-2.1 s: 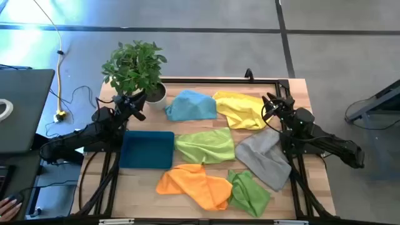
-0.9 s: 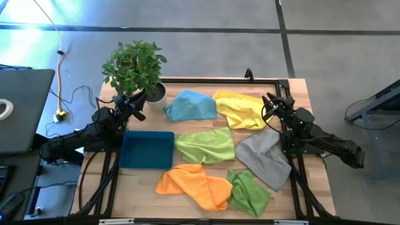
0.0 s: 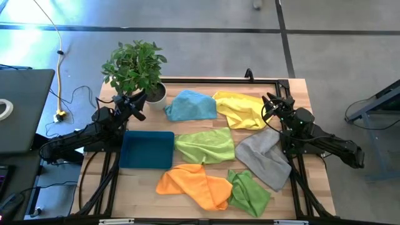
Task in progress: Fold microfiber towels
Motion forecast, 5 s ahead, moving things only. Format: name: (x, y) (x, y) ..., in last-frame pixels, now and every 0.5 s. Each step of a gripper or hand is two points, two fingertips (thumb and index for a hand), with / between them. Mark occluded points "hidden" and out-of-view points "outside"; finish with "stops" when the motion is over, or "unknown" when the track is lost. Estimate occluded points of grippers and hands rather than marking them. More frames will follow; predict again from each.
hand on the right: outside outside outside (315, 43)/(308, 48) (315, 86)/(309, 90) (333, 111)/(327, 113) outside (380, 136)/(383, 141) outside outside outside
robot's right gripper: (262, 96)/(266, 94) (262, 96)/(266, 94) (262, 96)/(266, 94) (262, 96)/(266, 94) (262, 96)/(267, 93) (268, 91)/(272, 88) (271, 89)/(273, 87) (269, 85)/(271, 83) (248, 84)/(253, 81) (234, 103)/(238, 100) (231, 120)/(234, 117)

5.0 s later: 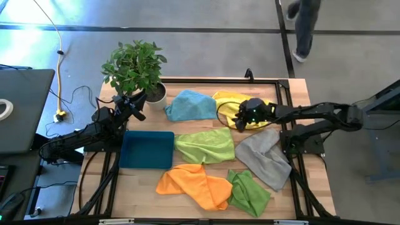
gray towel: (265, 157) (265, 157) (265, 157) (265, 157) (265, 157) (265, 157) (265, 157) (264, 155) (263, 150) (261, 142) (259, 130)
yellow towel: (243, 110) (243, 110) (243, 110) (243, 110) (243, 110) (243, 110) (243, 110) (243, 109) (244, 108) (244, 105) (243, 101)
robot's left gripper: (145, 92)/(147, 94) (145, 92)/(147, 94) (145, 92)/(147, 94) (145, 92)/(147, 94) (145, 92)/(147, 94) (145, 92)/(147, 94) (144, 92)/(147, 94) (149, 97)/(151, 100) stops
robot's right gripper: (231, 120)/(234, 117) (222, 133)/(224, 128) (226, 139)/(228, 134) (234, 145)/(236, 141) (228, 138)/(230, 133) (239, 142)/(242, 137) (246, 148)/(249, 143) (246, 148)/(250, 143) (247, 149)/(250, 144) (252, 112)/(256, 108) (257, 97)/(262, 94)

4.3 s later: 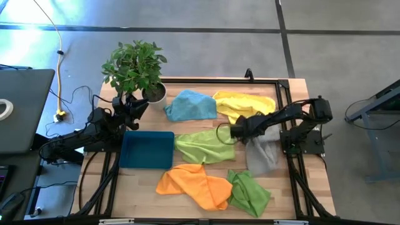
gray towel: (262, 147) (260, 135) (258, 123) (257, 115) stops
yellow towel: (244, 107) (244, 103) (243, 99) stops
dark green towel: (248, 193) (248, 193) (248, 193) (248, 193) (248, 193) (249, 194) (261, 198) (271, 195) (261, 187) stops
robot's left gripper: (149, 100)/(149, 103) (149, 99)/(149, 103) (147, 97)/(148, 100) (150, 101)/(150, 104) (152, 118)/(150, 122) (148, 128)/(145, 132) (153, 142)/(149, 146) (166, 165)/(162, 170) (186, 185)/(183, 190) (200, 185)/(199, 190) (194, 182)/(194, 187)
robot's right gripper: (249, 126)/(253, 122) (255, 106)/(260, 102) (260, 87)/(266, 85) (238, 106)/(242, 103) (241, 166)/(242, 161) (241, 195)/(243, 190) (256, 197)/(260, 193) (265, 191)/(269, 187) (251, 187)/(253, 183) (237, 178)/(239, 174) (234, 176)/(235, 171)

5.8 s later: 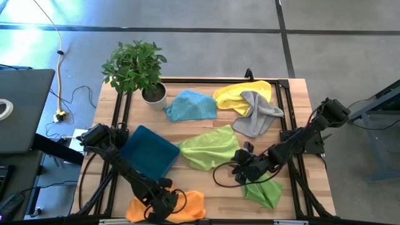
orange towel: (167, 204) (168, 200) (170, 196) stops
teal plastic tray: (149, 154) (150, 148) (151, 139) stops
robot's left gripper: (164, 203)/(162, 208) (166, 187)/(164, 192) (162, 170)/(161, 175) (164, 164)/(163, 169) (195, 170)/(195, 175) (192, 171)/(192, 176) (190, 174)/(191, 179) (191, 172)/(192, 177) (192, 172)/(192, 177) (192, 171)/(192, 177) (191, 169)/(192, 174)
robot's right gripper: (229, 165)/(231, 160) (226, 161)/(228, 156) (226, 161)/(227, 156) (226, 161)/(227, 156) (222, 163)/(223, 157) (216, 167)/(216, 160) (214, 171)/(215, 163) (213, 168)/(214, 161) (212, 166)/(212, 163) (212, 167)/(212, 167) (212, 160)/(212, 160)

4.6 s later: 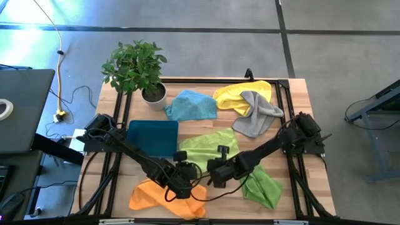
robot's left gripper: (192, 171)/(193, 176) (189, 167)/(190, 172) (194, 168)/(195, 173) (197, 166)/(198, 174) (197, 163)/(198, 169) (194, 164)/(195, 167) (194, 169)/(194, 169) (192, 169)/(192, 169) (193, 163)/(193, 163) stops
robot's right gripper: (212, 165)/(212, 164) (212, 159)/(212, 159) (208, 150)/(208, 150) (209, 153)/(209, 153) (208, 154)/(208, 154) (209, 160)/(209, 160) (209, 162)/(209, 161) (213, 165)/(213, 160) (202, 169)/(203, 164) (195, 169)/(197, 162) (195, 169)/(197, 161)

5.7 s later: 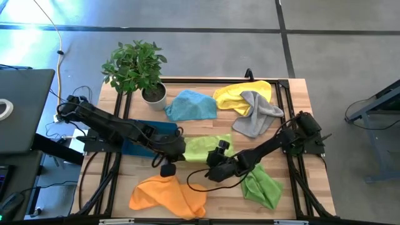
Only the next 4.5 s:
light green towel: (207, 148) (206, 149) (205, 149) (204, 149) (204, 149) (204, 149) (203, 149) (204, 150) (207, 134) (211, 113)
robot's left gripper: (185, 160)/(185, 160) (184, 159)/(184, 159) (186, 155)/(186, 155) (186, 150)/(186, 150) (186, 150)/(186, 150) (186, 151)/(186, 151) (185, 151)/(185, 151) (184, 154)/(184, 154) (186, 134)/(186, 134) (185, 94)/(185, 94)
robot's right gripper: (207, 161)/(209, 153) (220, 146)/(223, 138) (220, 138)/(224, 131) (203, 152)/(206, 145) (200, 148)/(203, 142) (212, 146)/(216, 140) (217, 148)/(219, 143) (221, 152)/(221, 151) (233, 140)/(233, 140) (238, 102)/(238, 102)

